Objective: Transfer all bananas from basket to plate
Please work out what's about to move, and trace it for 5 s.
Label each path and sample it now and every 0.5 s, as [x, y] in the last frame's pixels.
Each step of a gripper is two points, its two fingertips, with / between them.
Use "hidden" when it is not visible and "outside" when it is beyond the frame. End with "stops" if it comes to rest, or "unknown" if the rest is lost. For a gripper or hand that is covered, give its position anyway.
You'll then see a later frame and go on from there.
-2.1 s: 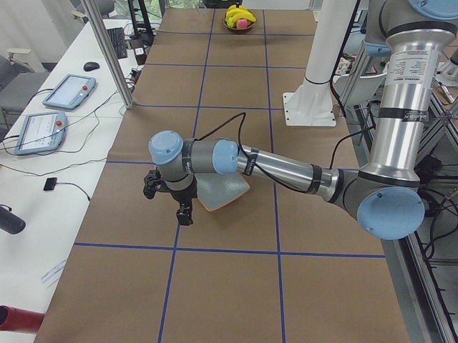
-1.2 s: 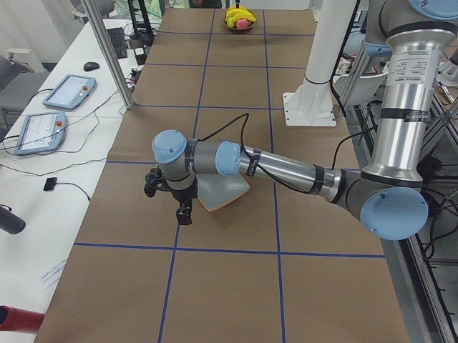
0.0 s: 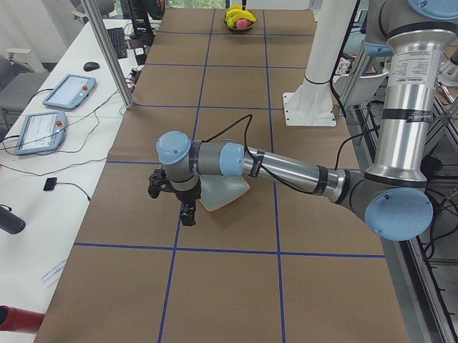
yellow banana: [241, 16] [241, 16] [241, 16] [241, 16] [241, 16] [241, 16] [240, 16] [240, 15] [231, 17] [220, 20] [214, 35]
robot's left gripper: [193, 223]/[198, 200] [194, 224]/[199, 200] [194, 224]/[199, 200] [194, 225]/[199, 201] [193, 226]/[199, 202] [193, 226]/[198, 202] [193, 226]/[198, 202] [193, 226]/[198, 202] [192, 224]/[197, 200] [182, 201]/[188, 179] [184, 149]/[187, 129]
robot's right gripper: [245, 11]/[245, 5] [252, 12]/[250, 6] [252, 15]/[250, 9] [251, 17]/[250, 11] [251, 19]/[249, 13] [250, 19]/[248, 14] [250, 19]/[249, 17] [248, 19]/[247, 16] [245, 15]/[244, 13] [231, 17]/[230, 17] [219, 36]/[220, 36]

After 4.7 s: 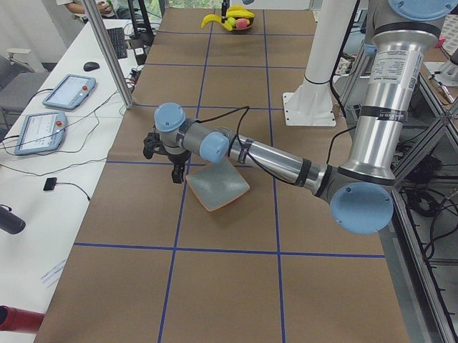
yellow banana: [216, 21] [212, 45] [219, 57] [226, 68] [230, 75] hidden hidden hidden hidden hidden hidden
robot's left gripper: [181, 183]/[186, 162] [190, 131]/[192, 112] [194, 106]/[195, 88] [201, 91]/[200, 73] [206, 82]/[207, 66] [213, 81]/[212, 63] [219, 80]/[217, 63] [220, 76]/[219, 68] [220, 77]/[218, 70] [212, 95]/[210, 88] [199, 136]/[197, 128]
robot's right gripper: [224, 22]/[224, 22] [219, 47]/[220, 46] [226, 67]/[227, 66] [233, 76]/[234, 76] [234, 76]/[235, 76] [234, 76]/[235, 76] [234, 75]/[235, 76] [233, 75]/[234, 76] [233, 68]/[233, 70] [233, 58]/[233, 61] [231, 58]/[232, 59]

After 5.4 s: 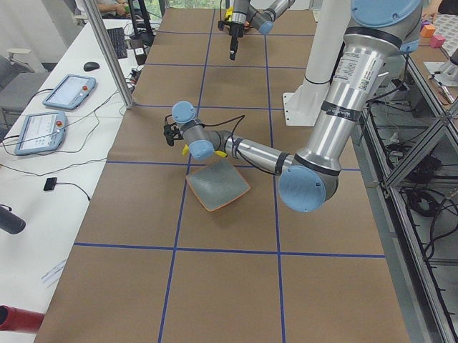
yellow banana: [205, 149] [209, 161] [213, 173] [216, 179] stops
robot's left gripper: [193, 159]/[192, 152] [196, 172]/[196, 166] [203, 180]/[204, 174] [208, 181]/[208, 175] [207, 182]/[208, 176] [206, 180]/[206, 173] [202, 176]/[203, 163] [204, 159]/[206, 144] [207, 155]/[207, 140] stops
robot's right gripper: [231, 58]/[232, 60] [230, 59]/[231, 60] [229, 60]/[231, 61] [230, 60]/[231, 61] [230, 60]/[231, 61] [229, 60]/[231, 61] [229, 56]/[231, 57] [228, 40]/[230, 39] [234, 27]/[233, 23] [239, 20]/[239, 14] [239, 16]/[239, 9]

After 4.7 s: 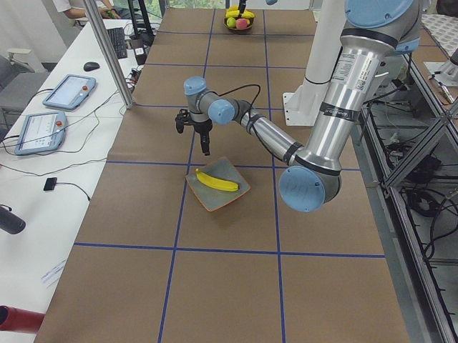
curved yellow banana: [240, 13] [240, 13] [240, 13] [240, 13] [240, 13] [240, 13] [239, 13] [236, 11] [230, 4] [222, 27] [215, 50]
robot's left gripper: [208, 155]/[208, 140] [209, 154]/[209, 140] [211, 155]/[210, 141] [212, 155]/[211, 141] [212, 156]/[212, 141] [212, 156]/[212, 141] [212, 154]/[211, 140] [212, 152]/[211, 138] [211, 150]/[210, 135] [209, 139]/[209, 123] [216, 114]/[217, 98]
robot's right gripper: [240, 18]/[240, 11] [238, 16]/[238, 8] [232, 13]/[233, 5] [233, 13]/[233, 4] [234, 15]/[234, 6] [235, 18]/[235, 9] [236, 18]/[236, 12] [233, 13]/[232, 9] [227, 8]/[227, 4] [216, 22]/[216, 20] [210, 48]/[210, 47]

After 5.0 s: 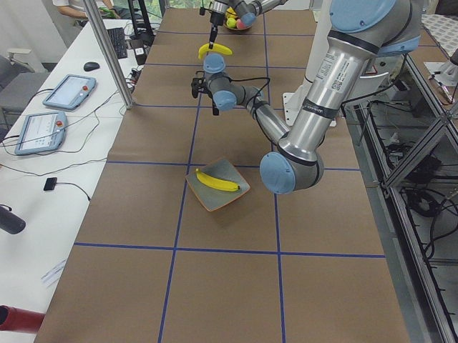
curved yellow banana: [215, 49] [223, 66] [227, 72] [229, 72] [230, 71] [230, 71] [229, 73] [228, 78] [226, 84] [201, 122] [184, 153]
robot's left gripper: [216, 115]/[216, 99] [221, 97]/[225, 80] [230, 87]/[235, 71] [233, 83]/[240, 66] [235, 81]/[242, 65] [236, 80]/[242, 65] [240, 75]/[242, 68] [239, 76]/[241, 69] [228, 99]/[229, 91] [214, 140]/[216, 132] [197, 159]/[200, 152]
robot's right gripper: [209, 46]/[210, 45] [219, 69]/[220, 69] [222, 71]/[222, 71] [224, 69]/[224, 70] [224, 68]/[225, 69] [225, 68]/[225, 69] [224, 68]/[225, 69] [225, 66]/[226, 68] [222, 60]/[223, 61] [218, 56]/[221, 57] [218, 48]/[219, 47]

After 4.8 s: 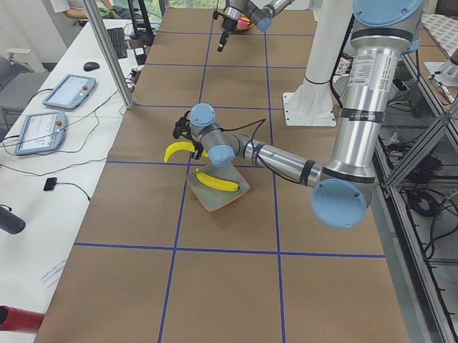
curved yellow banana: [185, 149] [183, 160] [181, 172] [186, 180] [200, 183] [210, 185] [211, 186] [214, 187] [216, 188] stops
robot's left gripper: [200, 155]/[203, 148] [197, 171]/[200, 164] [193, 183]/[197, 177] [197, 191]/[202, 186] [215, 193]/[220, 189] [222, 194]/[227, 191] [222, 196]/[228, 193] [225, 195]/[230, 192] [224, 196]/[233, 191] [220, 192]/[234, 184] [220, 172]/[232, 162]
robot's right gripper: [218, 52]/[220, 52] [219, 41]/[218, 38] [221, 36]/[218, 32] [220, 33]/[218, 29] [221, 33]/[219, 29] stops

